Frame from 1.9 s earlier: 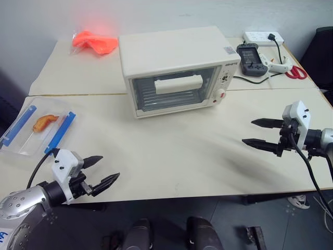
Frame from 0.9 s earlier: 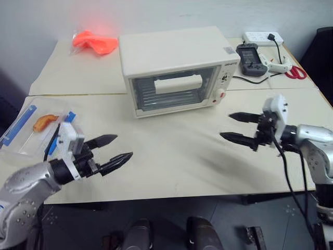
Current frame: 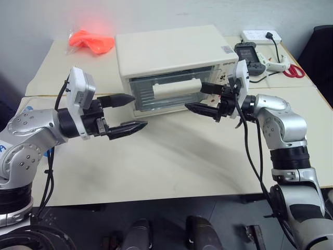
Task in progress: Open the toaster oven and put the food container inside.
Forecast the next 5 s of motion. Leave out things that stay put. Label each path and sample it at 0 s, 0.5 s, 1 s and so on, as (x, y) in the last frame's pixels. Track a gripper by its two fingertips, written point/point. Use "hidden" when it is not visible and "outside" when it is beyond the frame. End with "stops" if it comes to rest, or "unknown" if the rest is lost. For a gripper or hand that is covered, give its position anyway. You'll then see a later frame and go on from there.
glass toaster oven door with white handle: (173, 92) (174, 103) (175, 107) (178, 127) (179, 131) stops
clear food container with blue clips: (34, 129) (31, 130) (31, 130) (36, 127) (37, 127) (41, 124) (40, 126) (42, 127) (45, 129) (103, 130) (160, 130)
left gripper: (135, 98)/(148, 122) (134, 66)/(144, 79) (151, 99)/(150, 103) (154, 132)/(152, 135) (135, 123)/(137, 127) (55, 110)/(58, 114) (11, 121)/(14, 125) (12, 132)/(16, 136) (12, 143)/(17, 148) (70, 130)/(72, 134) (131, 119)/(131, 122)
right gripper: (194, 86)/(184, 105) (195, 103)/(185, 122) (196, 108)/(186, 127) (229, 112)/(220, 135) (225, 106)/(219, 131) (211, 99)/(209, 126) (206, 99)/(205, 125) (206, 100)/(204, 127) (206, 101)/(203, 128) (212, 108)/(207, 133) (218, 113)/(210, 136)

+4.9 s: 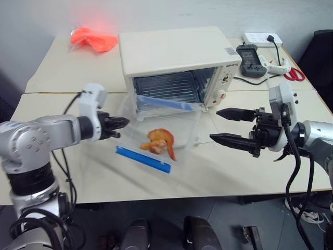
glass toaster oven door with white handle: (179, 131) (182, 131) (185, 131) (182, 131) (184, 131) (181, 131) (181, 131) (178, 130) (180, 130) (178, 130) (177, 113)
clear food container with blue clips: (157, 132) (170, 124) (179, 119) (176, 122) (177, 121) (174, 118) (174, 105) (171, 90) stops
left gripper: (129, 120)/(129, 122) (140, 116)/(140, 118) (150, 108)/(150, 111) (148, 85)/(148, 88) (135, 137)/(135, 139) (147, 144)/(147, 146) (159, 135)/(159, 137) (159, 111)/(159, 113) (138, 105)/(138, 108) (115, 100)/(119, 121) (109, 96)/(116, 121)
right gripper: (216, 113)/(209, 135) (224, 116)/(216, 138) (231, 119)/(221, 141) (234, 124)/(223, 145) (211, 150)/(209, 156) (197, 146)/(197, 148) (194, 123)/(194, 126) (193, 100)/(193, 102) (215, 110)/(215, 112) (214, 141)/(214, 143) (219, 130)/(219, 132)

